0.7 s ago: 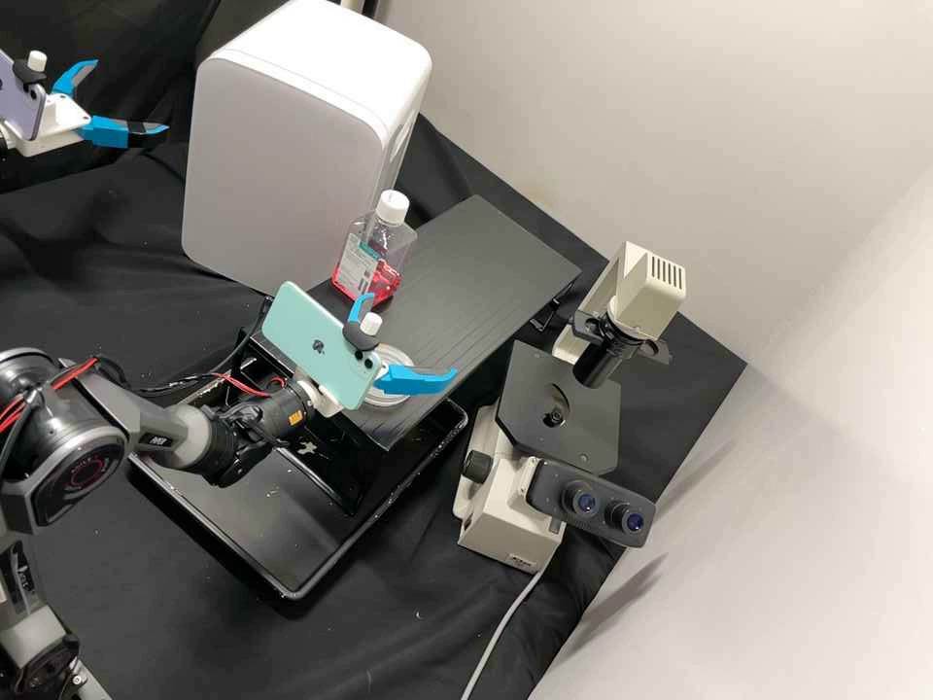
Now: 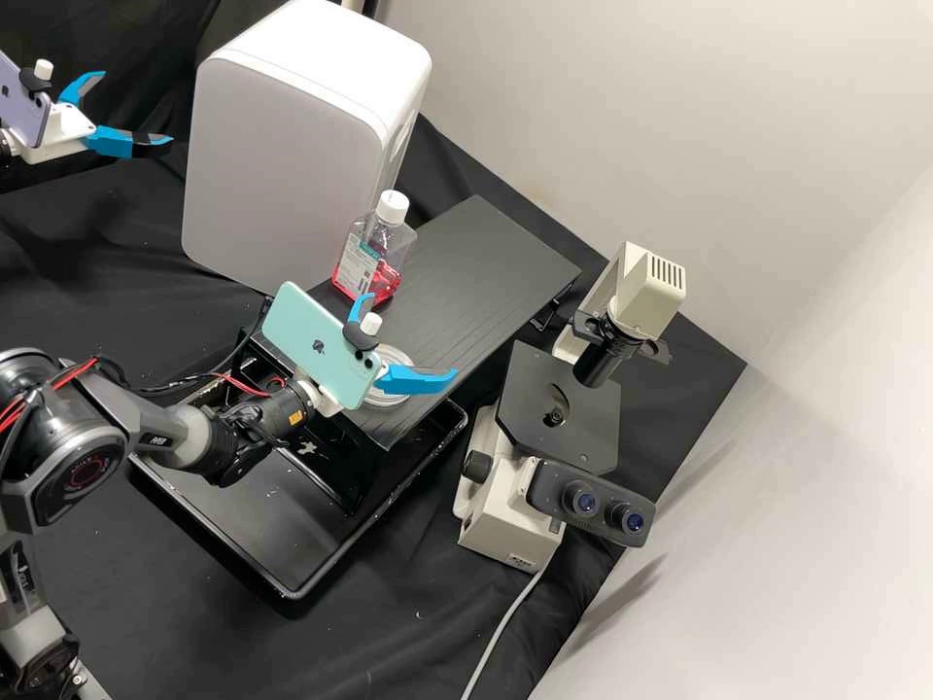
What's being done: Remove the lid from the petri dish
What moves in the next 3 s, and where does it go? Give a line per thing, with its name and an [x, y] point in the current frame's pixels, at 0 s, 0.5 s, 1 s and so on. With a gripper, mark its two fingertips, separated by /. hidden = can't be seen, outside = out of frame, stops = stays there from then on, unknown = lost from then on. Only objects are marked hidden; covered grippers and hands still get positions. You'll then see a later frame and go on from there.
robot's left gripper: [162, 143]/[99, 83] [159, 193]/[114, 130] [104, 209]/[81, 143] [62, 247]/[76, 171] [78, 314]/[101, 233] [92, 326]/[108, 241] [109, 318]/[125, 232]

